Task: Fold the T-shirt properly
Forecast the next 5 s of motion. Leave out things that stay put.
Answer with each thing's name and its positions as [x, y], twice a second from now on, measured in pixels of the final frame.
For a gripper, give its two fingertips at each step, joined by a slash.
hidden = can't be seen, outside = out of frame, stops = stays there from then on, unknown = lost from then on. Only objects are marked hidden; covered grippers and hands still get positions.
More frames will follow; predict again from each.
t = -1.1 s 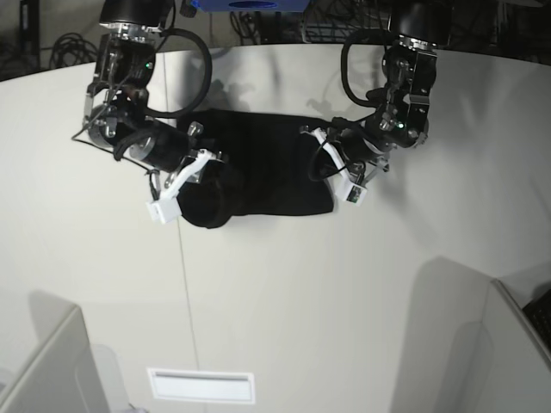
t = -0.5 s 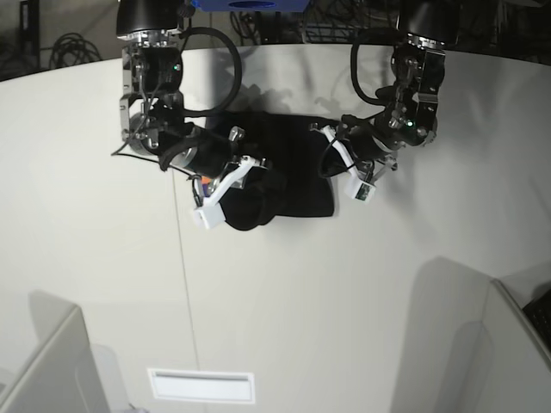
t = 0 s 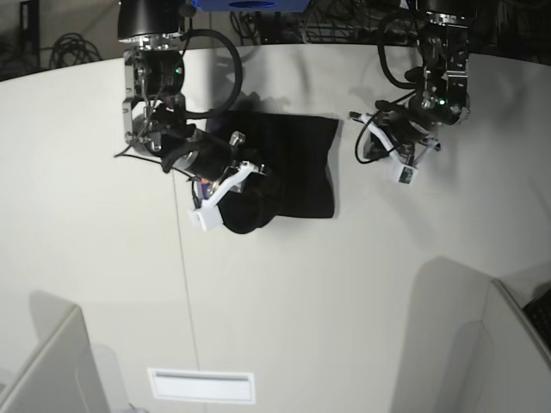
black T-shirt with sun print: [269, 167] [271, 166] [271, 166] [277, 161] [277, 161] [277, 161] [279, 161] [282, 160] stops
robot's left gripper: [367, 156]/[367, 156] [422, 131]/[422, 131] [436, 133]/[436, 133] [438, 133]/[438, 133] [465, 130]/[465, 130] [500, 112]/[500, 112] [499, 112]/[499, 112] [498, 104]/[497, 104] [489, 111]/[489, 111] [426, 140]/[420, 137] [382, 177]/[340, 167]
robot's right gripper: [273, 199]/[272, 198] [275, 190]/[273, 190] [275, 188]/[273, 188] [313, 192]/[296, 189] [354, 208]/[338, 214] [241, 186]/[241, 186] [295, 201]/[294, 201] [363, 219]/[363, 219] [297, 170]/[297, 170] [309, 173]/[309, 173] [231, 178]/[231, 178]

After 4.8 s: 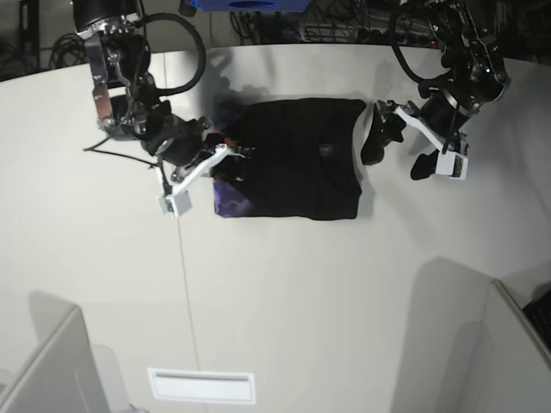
black T-shirt with sun print: [286, 159] [286, 159] [288, 149] [283, 152] [277, 155] [275, 157] stops
robot's left gripper: [409, 176]/[365, 160] [344, 180]/[306, 173] [315, 175]/[310, 171] [306, 195]/[305, 187] [266, 184]/[266, 176] [262, 187]/[262, 178] [264, 221]/[262, 181] [255, 268]/[246, 246] [390, 161]/[390, 161] outside outside
robot's right gripper: [233, 183]/[233, 183] [230, 178]/[230, 178] [177, 166]/[176, 166] [132, 140]/[131, 140] [126, 130]/[126, 130] [126, 131]/[126, 130] [128, 129]/[128, 129] [127, 122]/[127, 122] [84, 56]/[84, 56] outside outside

